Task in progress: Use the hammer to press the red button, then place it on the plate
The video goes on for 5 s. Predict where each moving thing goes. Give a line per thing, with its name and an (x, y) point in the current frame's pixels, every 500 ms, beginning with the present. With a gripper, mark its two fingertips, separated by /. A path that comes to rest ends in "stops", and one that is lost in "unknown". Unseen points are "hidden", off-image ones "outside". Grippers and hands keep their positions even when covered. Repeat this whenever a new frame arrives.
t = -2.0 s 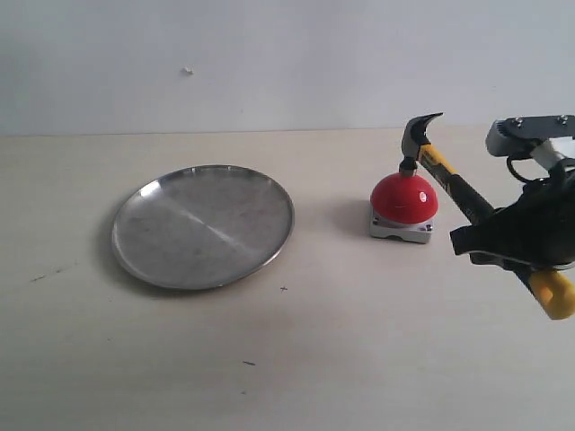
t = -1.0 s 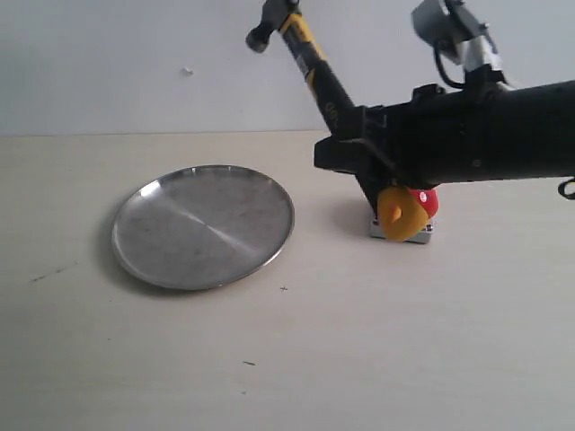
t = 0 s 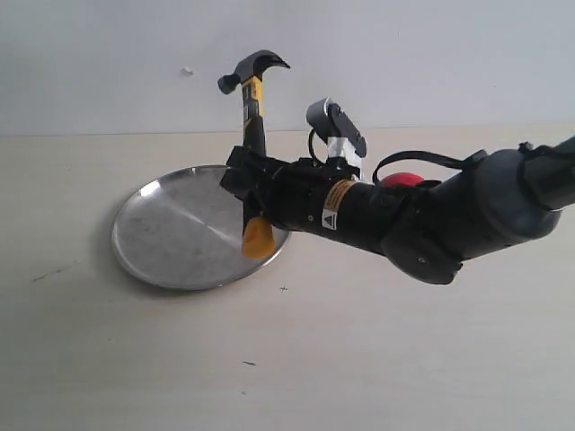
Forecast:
black and yellow hammer: (254, 151) (195, 182) (192, 195) (194, 206) (193, 212) (204, 215) (205, 218) (199, 220) stops
robot's right gripper: (222, 175)/(236, 185) (166, 201)/(181, 210) (162, 211)/(177, 220) (166, 224)/(181, 232) (161, 221)/(185, 234) (162, 213)/(202, 234) (166, 211)/(212, 235) (178, 179)/(232, 195) (251, 237)/(304, 207) (367, 176)/(368, 175) (458, 164)/(459, 164)

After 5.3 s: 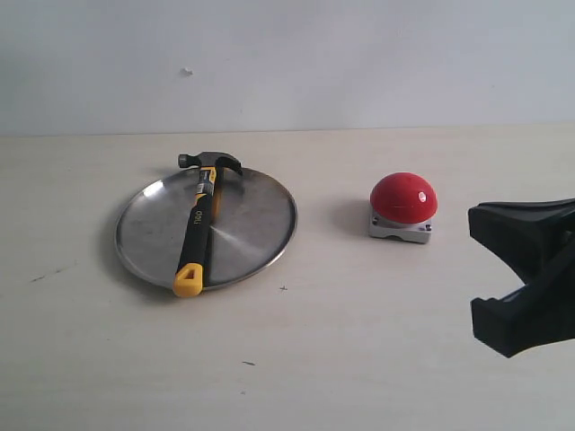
robot's right gripper: (468, 218)/(468, 217) (466, 221)/(467, 221) outside outside outside outside stops

